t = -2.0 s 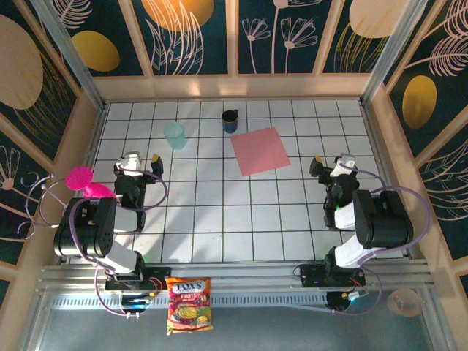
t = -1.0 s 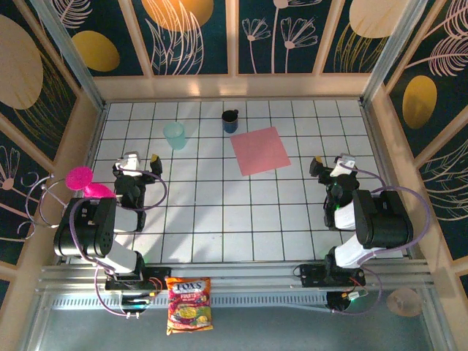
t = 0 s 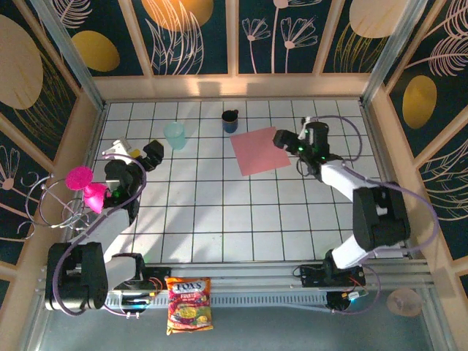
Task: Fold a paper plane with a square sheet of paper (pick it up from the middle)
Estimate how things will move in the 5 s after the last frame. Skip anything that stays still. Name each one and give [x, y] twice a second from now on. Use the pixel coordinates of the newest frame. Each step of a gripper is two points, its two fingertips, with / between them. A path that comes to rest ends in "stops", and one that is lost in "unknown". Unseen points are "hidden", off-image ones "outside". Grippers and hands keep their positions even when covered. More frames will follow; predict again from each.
pink square paper sheet: [260, 151] [260, 151] [258, 155] [248, 171] [238, 186] [238, 186] [237, 185] [234, 183] [231, 181] [234, 170] [238, 160]
robot's left gripper: [138, 150]/[156, 140] [174, 160]/[189, 151] [190, 162]/[205, 153] [199, 172]/[213, 163] [212, 179]/[225, 170] [217, 184]/[229, 177] [218, 183]/[232, 175] [218, 182]/[232, 175] [218, 182]/[232, 175] [219, 177]/[225, 174] [231, 154]/[235, 152]
robot's right gripper: [277, 135]/[295, 141] [257, 132]/[271, 138] [259, 138]/[273, 144] [241, 167]/[255, 176] [246, 160]/[258, 166] [247, 172]/[257, 176] [249, 176]/[257, 180] [244, 177]/[251, 180] [235, 180]/[241, 183] [245, 173]/[251, 177] [250, 154]/[257, 161]

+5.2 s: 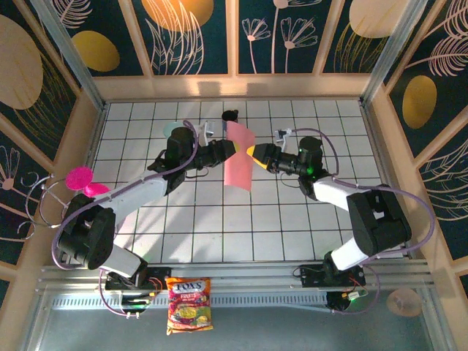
pink square paper sheet: [239, 156] [239, 154] [240, 154] [240, 164] [239, 175] [239, 183] stops
robot's left gripper: [235, 149]/[238, 147] [233, 147]/[235, 145] [228, 150]/[234, 145] [200, 166]/[215, 156] [201, 172]/[214, 162] [214, 181]/[226, 174] [223, 183]/[233, 179] stops
robot's right gripper: [248, 151]/[252, 156] [250, 150]/[250, 153] [251, 153]/[251, 153] [262, 137]/[262, 137] [238, 169]/[238, 169] [242, 178]/[242, 178] [244, 177]/[244, 177] [244, 178]/[246, 179] [255, 170]/[259, 172] stops

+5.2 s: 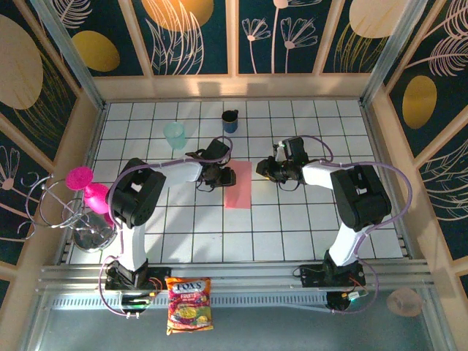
robot's left gripper: [224, 184]/[232, 183] [224, 184]/[232, 183] [224, 184]/[232, 183] [224, 184]/[232, 184] [224, 184]/[232, 184] [224, 182]/[232, 182] [223, 162]/[230, 161] [240, 176]/[241, 176] [236, 185]/[236, 185] [218, 183]/[219, 183] [240, 180]/[241, 180]
robot's right gripper: [256, 170]/[259, 173] [255, 171]/[259, 173] [254, 171]/[258, 173] [248, 176]/[251, 178] [243, 181]/[245, 182] [245, 184]/[247, 184] stops

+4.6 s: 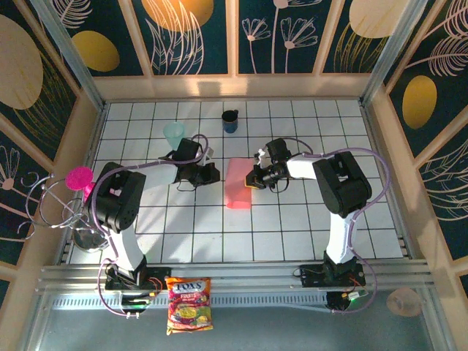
robot's left gripper: [219, 179]/[220, 179] [239, 181]/[239, 181] [216, 175]/[216, 175] [239, 171]/[240, 171] [219, 170]/[220, 170] [240, 175]/[240, 174] [225, 170]/[225, 170] [236, 164]/[236, 164] [231, 168]/[231, 168] [224, 161]/[224, 161] [236, 163]/[236, 163]

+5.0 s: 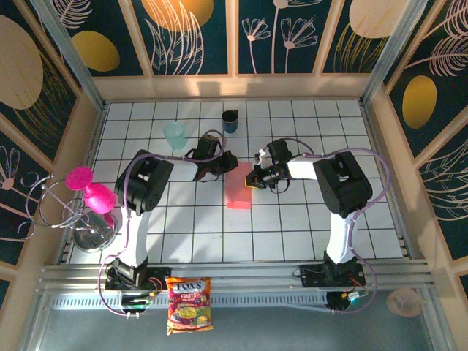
robot's left gripper: [236, 163]/[236, 163] [226, 158]/[227, 158] [228, 164]/[230, 164] [233, 191]/[233, 191] [216, 197]/[217, 197] [235, 193]/[235, 193] [226, 204]/[226, 204] [218, 207]/[218, 207] [229, 204]/[229, 204] [222, 200]/[225, 200] [230, 182]/[235, 181]
robot's right gripper: [247, 187]/[247, 187] [247, 187]/[247, 187] [247, 187]/[247, 187] [247, 187]/[247, 187] [247, 187]/[247, 187] [247, 187]/[247, 187] [247, 187]/[247, 187] [247, 186]/[247, 186] [247, 186]/[247, 187] [245, 182]/[247, 183] [250, 179]/[258, 183]

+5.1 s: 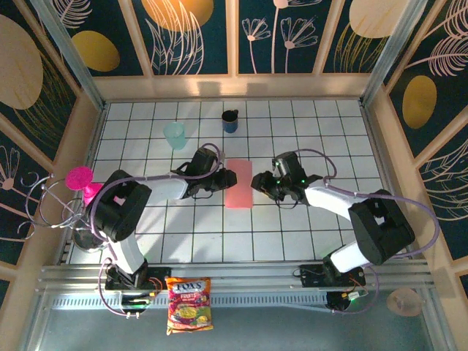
robot's right gripper: [251, 185]/[259, 189] [249, 191]/[256, 197] [246, 195]/[252, 200] [247, 198]/[249, 200] [252, 202]/[252, 202] [252, 202]/[252, 202] [240, 190]/[240, 190] [237, 192]/[237, 192] stops

